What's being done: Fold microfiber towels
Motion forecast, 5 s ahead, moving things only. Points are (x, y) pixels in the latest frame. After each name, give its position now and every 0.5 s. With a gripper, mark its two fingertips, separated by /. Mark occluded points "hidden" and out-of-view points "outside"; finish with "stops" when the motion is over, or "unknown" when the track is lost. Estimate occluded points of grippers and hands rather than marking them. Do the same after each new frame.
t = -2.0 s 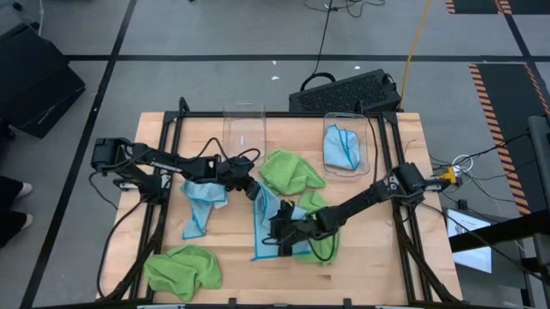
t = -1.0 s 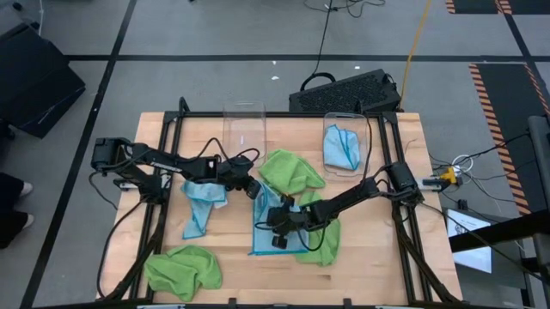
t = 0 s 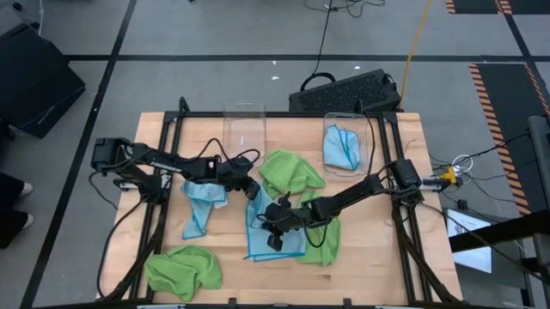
blue microfiber towel: (272, 227) (272, 228) (272, 231) (277, 230) (280, 232) (280, 235) (280, 232) (280, 234) stops
robot's left gripper: (258, 186)/(258, 186) (258, 186)/(258, 186) (255, 199)/(256, 199) (254, 204)/(254, 204) (258, 212)/(258, 212) (255, 222)/(255, 223) (261, 205)/(261, 205) (260, 209)/(260, 209) (255, 220)/(255, 220) (256, 224)/(256, 224) (254, 226)/(254, 226)
robot's right gripper: (262, 227)/(262, 226) (261, 225)/(261, 225) (270, 223)/(270, 223) (299, 206)/(299, 206) (303, 213)/(303, 213) (306, 225)/(306, 225) (306, 231)/(306, 230) (308, 232)/(308, 232) (308, 235)/(308, 235) (305, 250)/(305, 250) (303, 251)/(303, 251)

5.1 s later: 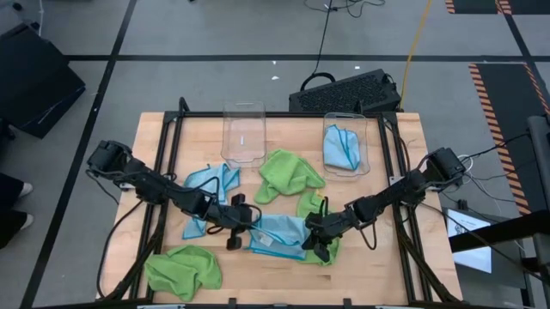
robot's left gripper: (254, 228)/(254, 228) (254, 225)/(253, 234) (250, 231)/(250, 246) (236, 236)/(242, 246) (232, 237)/(246, 239) (232, 237)/(245, 233) (237, 235)/(247, 230) (244, 236)/(251, 232) (250, 236)/(251, 236) (263, 223)/(263, 223) (280, 212)/(280, 212)
robot's right gripper: (304, 251)/(304, 251) (307, 254)/(307, 251) (303, 252)/(304, 249) (296, 244)/(298, 244) (296, 246)/(299, 245) (307, 262)/(309, 260) (312, 267)/(313, 265) (312, 265)/(312, 263) (310, 263)/(311, 261) (296, 250)/(300, 251) (289, 235)/(294, 244)

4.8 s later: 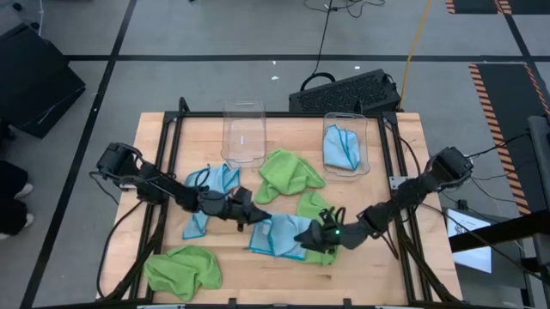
blue microfiber towel: (280, 235) (280, 231) (279, 226) (279, 215) (278, 209) (277, 204) (277, 203) (279, 202) (282, 202) (281, 200) (282, 196)
robot's left gripper: (271, 218)/(271, 218) (286, 202)/(286, 202) (287, 190)/(287, 190) (288, 181)/(288, 181) (288, 176)/(288, 176) (288, 173)/(288, 173) (287, 171)/(287, 170) (282, 170)/(282, 170) (274, 187)/(274, 187) (275, 179)/(275, 179) (275, 158)/(275, 158)
robot's right gripper: (293, 239)/(300, 246) (278, 235)/(281, 244) (275, 224)/(274, 235) (276, 208)/(273, 219) (273, 194)/(274, 201) (273, 194)/(273, 196) (270, 198)/(270, 199) (295, 202)/(295, 202) (316, 203)/(316, 203) (311, 202)/(311, 202) (311, 187)/(311, 187)

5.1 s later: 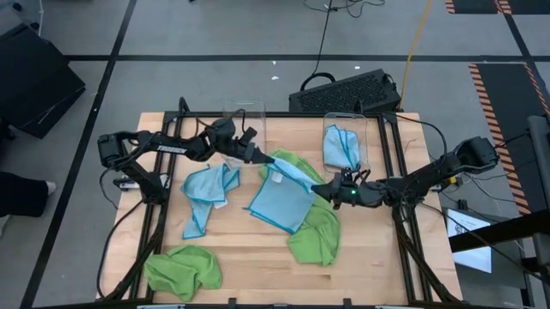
blue microfiber towel: (282, 196) (279, 199) (280, 202) (280, 202) (279, 201) (278, 201) (278, 203) (277, 205) (278, 210) stops
clear plastic container: (244, 135) (244, 135) (243, 135) (247, 138) (249, 140) (249, 144) stops
robot's left gripper: (274, 163)/(274, 163) (271, 173)/(271, 173) (259, 194)/(260, 194) (262, 189)/(262, 189) (265, 181)/(266, 181) (267, 176)/(267, 177) (269, 170)/(269, 170) (262, 185)/(262, 185) (262, 198)/(262, 198) (259, 199)/(259, 199) (264, 198)/(264, 198)
robot's right gripper: (310, 188)/(310, 188) (304, 201)/(304, 201) (303, 212)/(303, 212) (303, 214)/(303, 214) (303, 214)/(303, 214) (303, 213)/(303, 213) (302, 213)/(302, 213) (302, 218)/(302, 218) stops

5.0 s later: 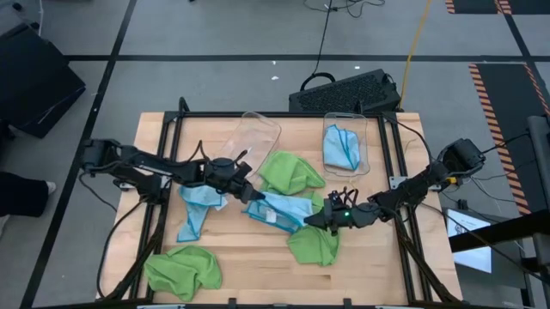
blue microfiber towel: (278, 212) (278, 209) (277, 206) (277, 202) (278, 197) stops
clear plastic container: (250, 144) (253, 142) (256, 140) (261, 137) (269, 134) stops
robot's left gripper: (264, 198)/(264, 198) (266, 192)/(266, 193) (268, 182)/(268, 182) (271, 173)/(271, 173) (273, 164)/(273, 164) (275, 162)/(275, 163) (274, 169)/(274, 169) (274, 160)/(274, 160) (272, 170)/(272, 170) (274, 158)/(274, 158) (273, 167)/(273, 167)
robot's right gripper: (303, 221)/(303, 221) (303, 221)/(303, 221) (303, 217)/(303, 217) (302, 212)/(302, 212) (300, 200)/(300, 200) (309, 196)/(309, 196) (313, 193)/(313, 193) (313, 191)/(313, 191) (311, 198)/(311, 198) (311, 191)/(311, 191) (310, 192)/(310, 192)

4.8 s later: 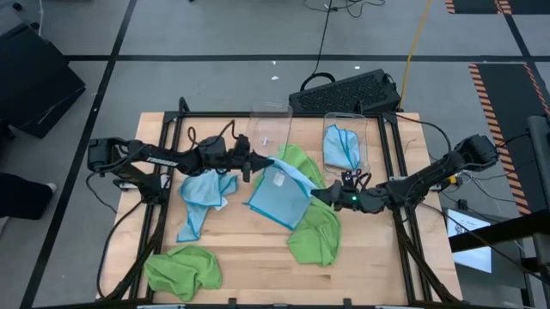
blue microfiber towel: (281, 194) (280, 198) (280, 202) (278, 213) (270, 240) (262, 267) (256, 264) (261, 276) (267, 257) (268, 233) (266, 227)
robot's left gripper: (274, 162)/(274, 163) (270, 177)/(270, 177) (274, 173)/(274, 173) (262, 191)/(262, 191) (233, 238)/(233, 238) (223, 251)/(223, 251) (215, 266)/(214, 266) (236, 255)/(236, 255) (249, 226)/(249, 227) (261, 195)/(261, 195) (252, 199)/(252, 199)
robot's right gripper: (310, 191)/(310, 191) (308, 200)/(309, 201) (308, 200)/(308, 200) (304, 207)/(304, 207) (299, 230)/(299, 230) (284, 267)/(284, 267) (289, 283)/(289, 283) (283, 288)/(284, 288) (299, 247)/(299, 247) (293, 212)/(293, 212) (297, 210)/(297, 210)

